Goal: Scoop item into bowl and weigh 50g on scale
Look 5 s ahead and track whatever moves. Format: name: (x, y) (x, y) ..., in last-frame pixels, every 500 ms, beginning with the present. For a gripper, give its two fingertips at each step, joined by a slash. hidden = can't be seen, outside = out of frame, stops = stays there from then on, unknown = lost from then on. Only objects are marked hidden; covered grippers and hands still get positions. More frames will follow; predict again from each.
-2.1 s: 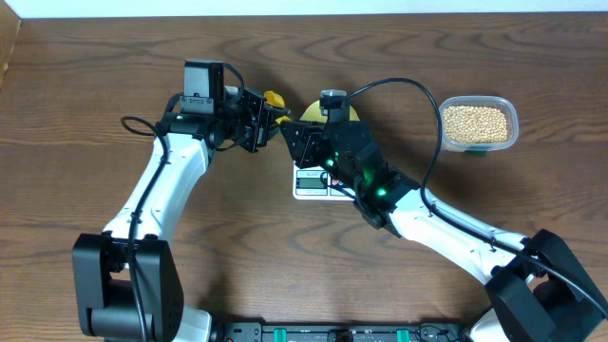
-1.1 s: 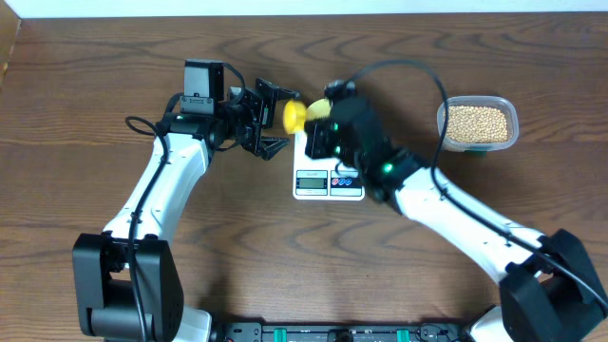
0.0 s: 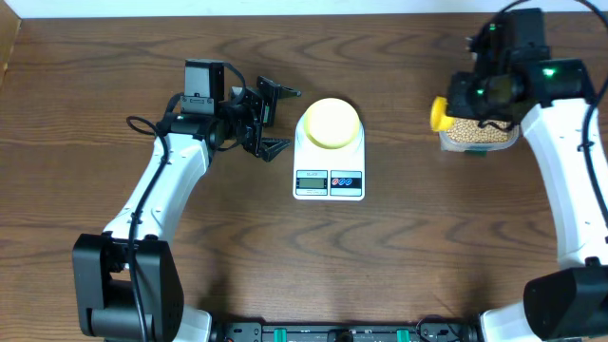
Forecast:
yellow scoop: (444, 114) (484, 126) (494, 126) stops
robot's left gripper: (289, 137)/(298, 93) (289, 137)/(298, 93) (289, 137)/(298, 93) (289, 137)/(298, 93) (289, 137)/(298, 93) (289, 137)/(298, 93) (289, 137)/(298, 93) (287, 127)/(295, 83) (276, 117)/(291, 80) (312, 161)/(340, 162) (326, 188)/(353, 216)
robot's right gripper: (456, 103)/(456, 103) (494, 112)/(494, 112) (501, 123)/(501, 123) (486, 124)/(497, 124) (474, 122)/(523, 120) (491, 92)/(545, 90) stops

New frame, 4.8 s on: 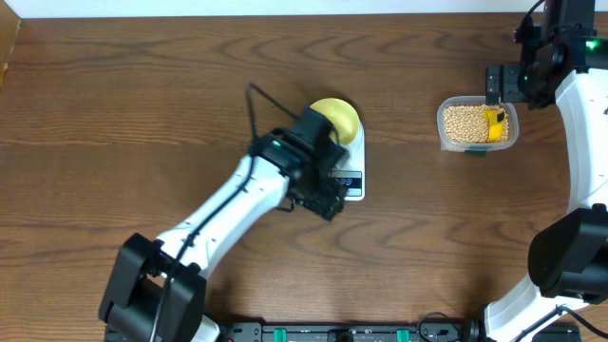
robot's left gripper: (313, 191)/(341, 209) (336, 178)/(362, 209) (324, 193)/(350, 228) (331, 176)/(352, 214) (331, 180)/(342, 221) (334, 187)/(341, 228) (330, 188)/(335, 229) (332, 182)/(336, 224) (337, 183)/(340, 224) (340, 187)/(341, 228) (340, 191)/(340, 232)

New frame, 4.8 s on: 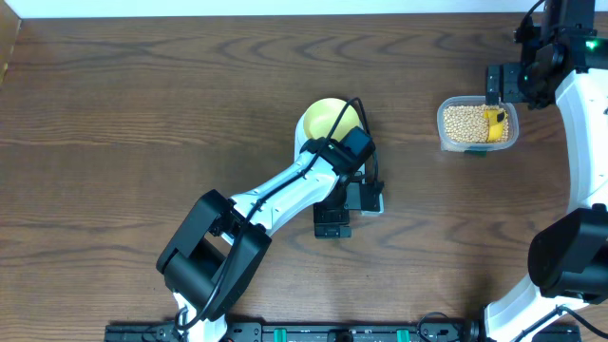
robot's left gripper: (335, 196)/(336, 237) (339, 183)/(339, 224) (339, 181)/(340, 222) (337, 175)/(338, 216) (335, 177)/(335, 218) (335, 184)/(335, 225) (338, 187)/(337, 228) (338, 195)/(337, 235) (351, 167)/(360, 212) (246, 99)/(290, 115) (165, 77)/(210, 74)

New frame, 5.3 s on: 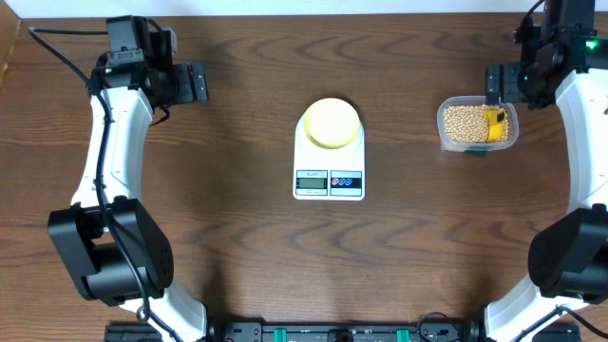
robot's left gripper: (161, 88)/(204, 83) (224, 127)/(261, 127) (316, 175)/(342, 201) (333, 189)/(352, 223) (337, 175)/(354, 211) (337, 184)/(352, 219) (338, 185)/(352, 219) (338, 180)/(354, 215) (338, 182)/(353, 216) (338, 186)/(352, 220) (344, 195)/(358, 226)

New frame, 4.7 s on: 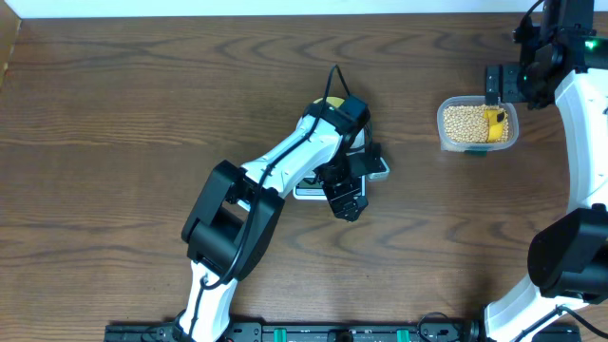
robot's left gripper: (339, 187)/(354, 220) (354, 184)/(368, 219) (270, 101)/(309, 124) (203, 68)/(249, 76) (183, 56)/(230, 61) (235, 118)/(276, 125) (313, 185)/(343, 211) (330, 196)/(355, 225) (337, 188)/(360, 217) stops

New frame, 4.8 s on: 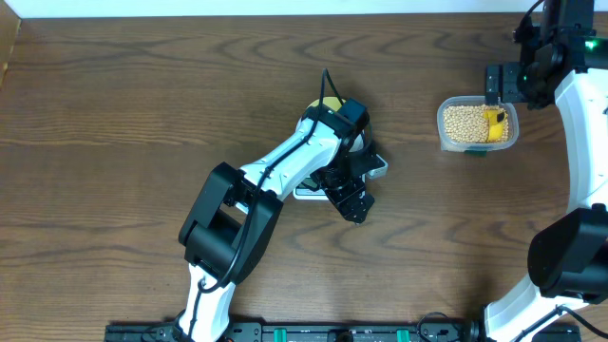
robot's left gripper: (339, 193)/(361, 221) (339, 189)/(363, 216) (336, 185)/(362, 211) (335, 185)/(362, 210) (335, 177)/(363, 202) (323, 176)/(353, 202) (256, 105)/(296, 123) (184, 77)/(226, 82) (157, 82)/(200, 83) (162, 98)/(204, 96) (217, 113)/(263, 121)

